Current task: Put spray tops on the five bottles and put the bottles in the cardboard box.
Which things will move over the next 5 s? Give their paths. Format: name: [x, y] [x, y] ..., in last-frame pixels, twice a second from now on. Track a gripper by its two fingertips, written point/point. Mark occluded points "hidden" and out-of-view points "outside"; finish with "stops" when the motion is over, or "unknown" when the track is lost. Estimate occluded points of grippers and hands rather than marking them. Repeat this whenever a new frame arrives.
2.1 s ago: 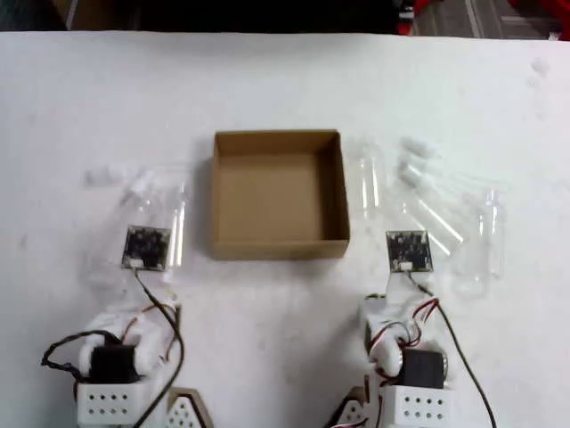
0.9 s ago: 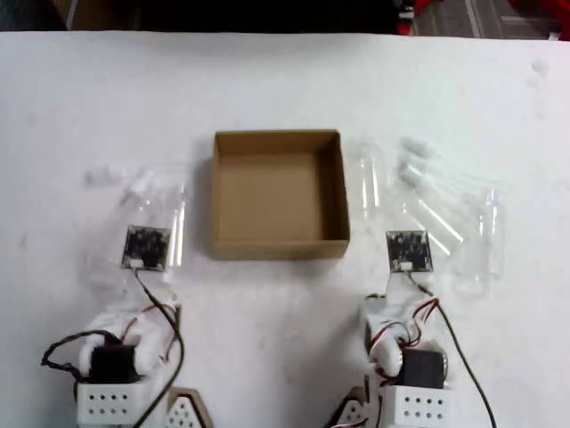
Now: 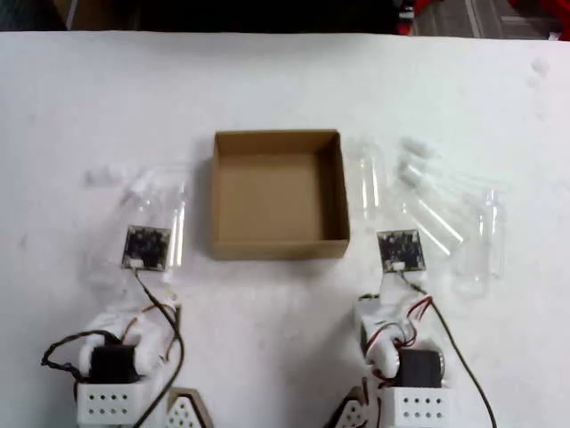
left gripper: [142, 287]/[151, 288] [142, 287]/[151, 288] [142, 287]/[151, 288] [142, 287]/[151, 288] [142, 287]/[151, 288] [142, 287]/[151, 288] [134, 271]/[144, 271] [114, 230]/[126, 229] [114, 208]/[131, 211] [114, 185]/[138, 191] [126, 172]/[152, 182]
right gripper: [384, 288]/[393, 287] [381, 288]/[390, 287] [369, 289]/[377, 287] [357, 290]/[366, 287] [341, 253]/[350, 249] [331, 200]/[349, 193] [348, 204]/[374, 196] [349, 204]/[359, 202] [349, 204]/[356, 203] [356, 204]/[362, 203] [360, 203]/[367, 202]

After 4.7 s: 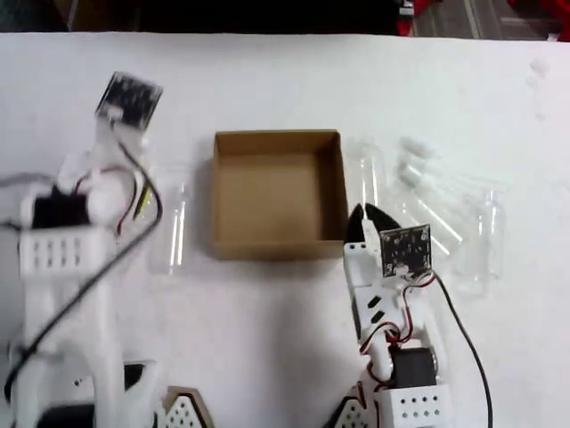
clear plastic bottle: [130, 235] [130, 235] [132, 233] [134, 232] [133, 230] [131, 228] [138, 227] [154, 202] [195, 169] [245, 160] [281, 167]
left gripper: [117, 172]/[142, 181] [133, 171]/[159, 182] [138, 181]/[163, 192] [141, 188]/[168, 200] [136, 184]/[168, 198] [135, 183]/[161, 194] [146, 188]/[161, 197] [158, 162]/[172, 170] [193, 126]/[209, 131] [241, 115]/[259, 119] [279, 116]/[298, 122]

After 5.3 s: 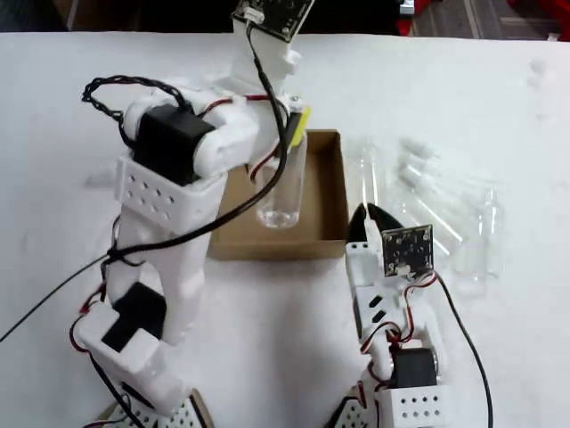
clear plastic bottle: [282, 177] [285, 226] [258, 159] [250, 142] [241, 148] stops
left gripper: [284, 119]/[304, 126] [289, 147]/[313, 152] [240, 95]/[263, 104] [238, 95]/[258, 103] [239, 107]/[257, 113] [232, 105]/[250, 111] [232, 111]/[257, 119] [214, 80]/[244, 86] [145, 114]/[183, 115] [115, 169]/[152, 167] [126, 189]/[163, 185]

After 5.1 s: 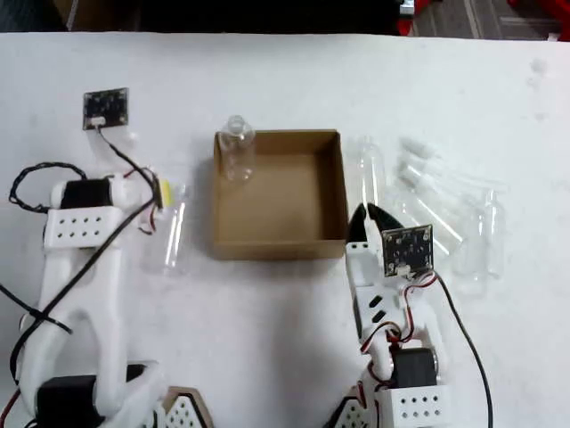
left gripper: [128, 193]/[166, 189] [143, 200]/[180, 197] [144, 193]/[182, 191] [154, 190]/[188, 190] [164, 187]/[195, 189] [168, 187]/[203, 191] [169, 192]/[203, 196] [171, 196]/[197, 200] [172, 193]/[188, 196] [167, 173]/[184, 173] [150, 158]/[169, 157]

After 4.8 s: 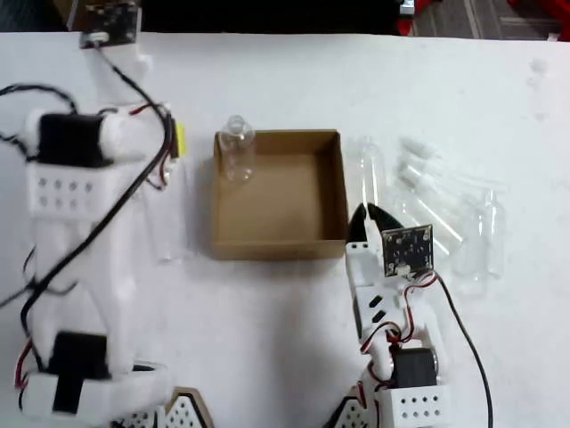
clear plastic bottle: [168, 209] [161, 243] [168, 211] [197, 199] [228, 201] [236, 207] [232, 213] [235, 215] [238, 215] stops
left gripper: [160, 148]/[179, 147] [134, 174]/[154, 171] [131, 163]/[155, 160] [172, 154]/[196, 156] [216, 161]/[239, 166] [228, 170]/[250, 176] [224, 178]/[244, 183] [229, 182]/[249, 187] [232, 184]/[253, 190] [232, 186]/[253, 193] [235, 187]/[257, 194]

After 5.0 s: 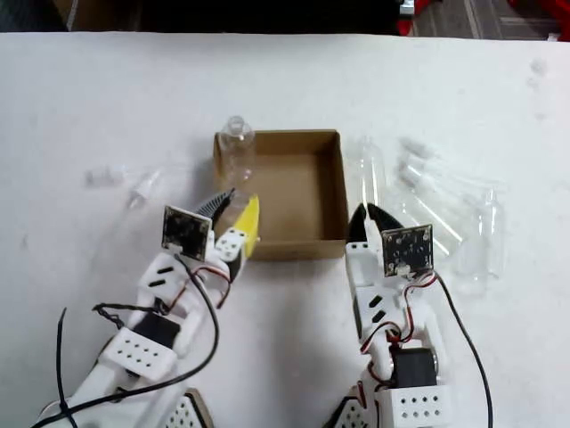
left gripper: [235, 187]/[257, 194] [234, 188]/[278, 201] [216, 176]/[262, 182] [187, 178]/[235, 180] [160, 168]/[185, 169] [149, 208]/[165, 208] [142, 261]/[154, 261] [142, 284]/[152, 285] stops

